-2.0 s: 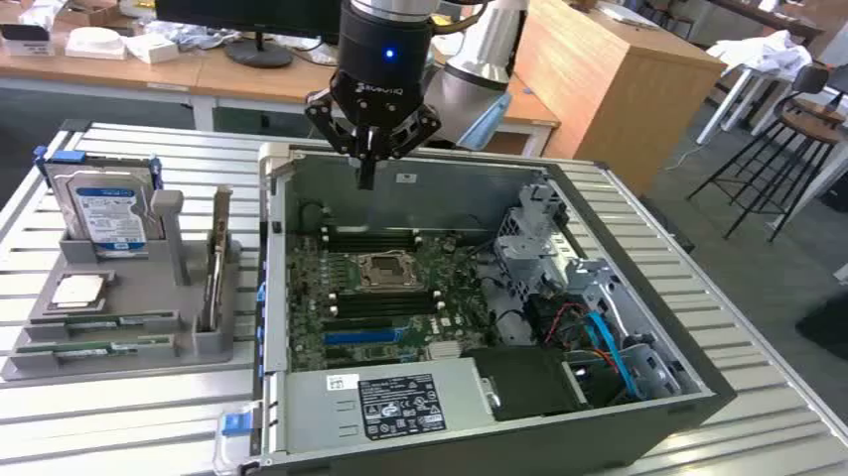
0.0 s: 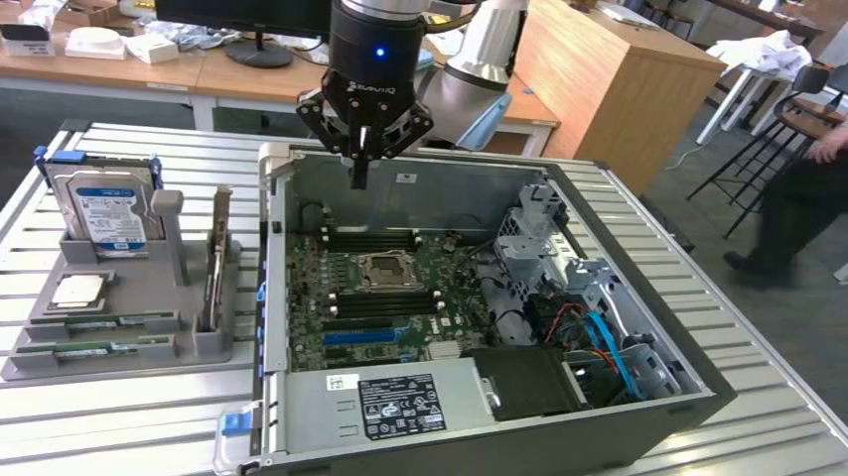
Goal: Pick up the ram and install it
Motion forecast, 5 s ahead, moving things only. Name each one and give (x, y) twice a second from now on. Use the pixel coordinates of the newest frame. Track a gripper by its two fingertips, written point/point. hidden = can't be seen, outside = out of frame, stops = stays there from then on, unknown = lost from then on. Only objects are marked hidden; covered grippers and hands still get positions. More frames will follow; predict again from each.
gripper: (357, 184)/(357, 184) (349, 183)/(349, 183) (342, 183)/(342, 183) (334, 183)/(334, 183) (325, 182)/(325, 182) (315, 182)/(315, 182) (305, 181)/(305, 181) (295, 181)/(295, 181) (284, 180)/(284, 180) (273, 180)/(273, 180) (262, 179)/(261, 179)

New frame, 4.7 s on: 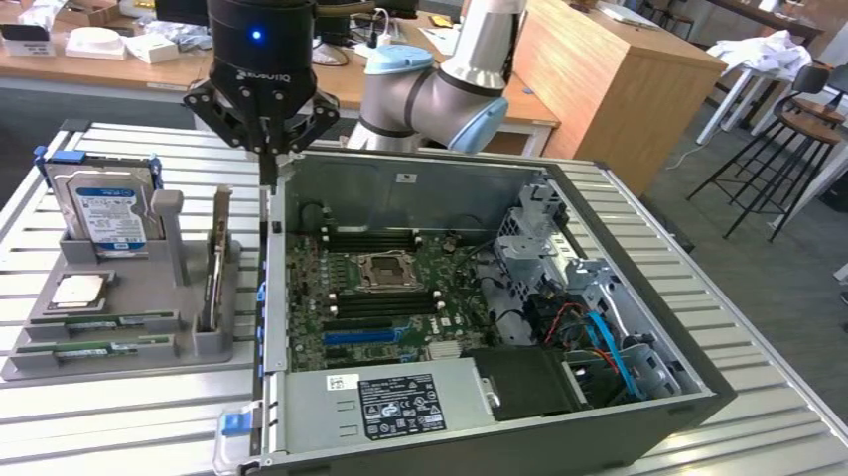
gripper: (268, 180)/(268, 180) (257, 179)/(257, 179) (245, 179)/(245, 179) (234, 178)/(234, 178) (223, 178)/(222, 178) (211, 177)/(211, 177) (200, 177)/(200, 177) (191, 177)/(190, 177) (178, 176)/(178, 176) (165, 176)/(165, 176) (154, 175)/(154, 175)

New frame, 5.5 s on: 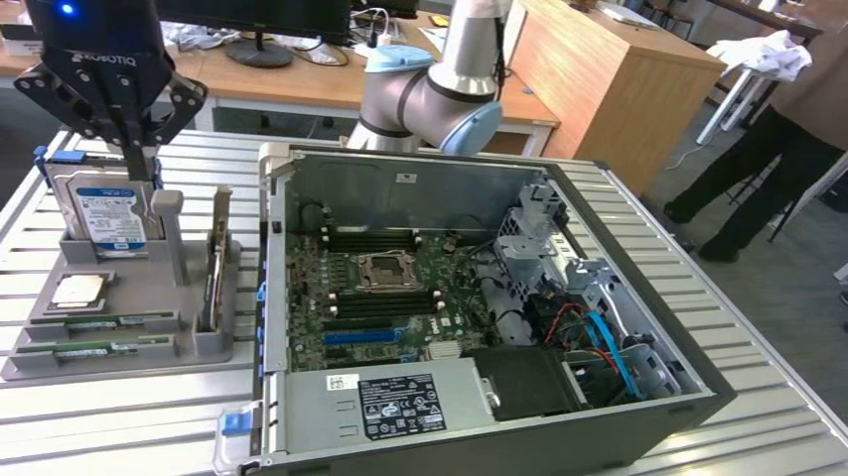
gripper: (144, 175)/(144, 175) (134, 174)/(134, 174) (121, 174)/(121, 174) (106, 173)/(106, 173) (93, 173)/(93, 173) (81, 172)/(81, 172) (68, 171)/(68, 171) (58, 171)/(58, 171) stops

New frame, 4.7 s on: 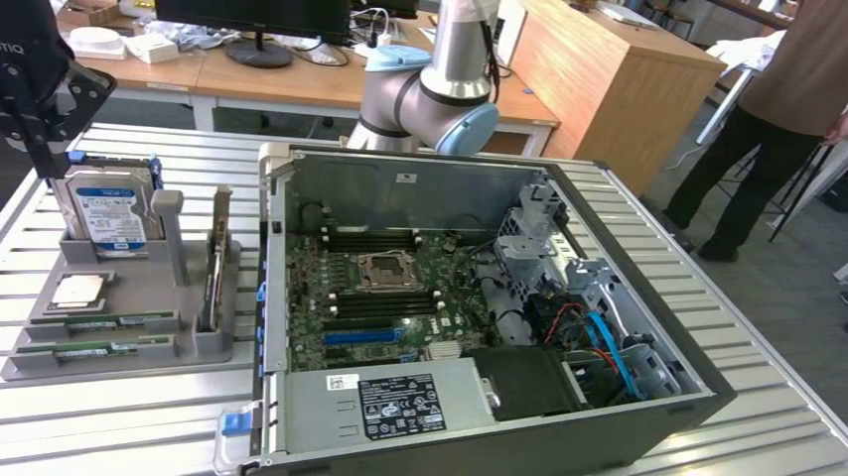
gripper: (56, 172)/(56, 172) (54, 175)/(54, 175) (51, 180)/(51, 180) (48, 184)/(48, 184) (45, 189)/(45, 189) stops

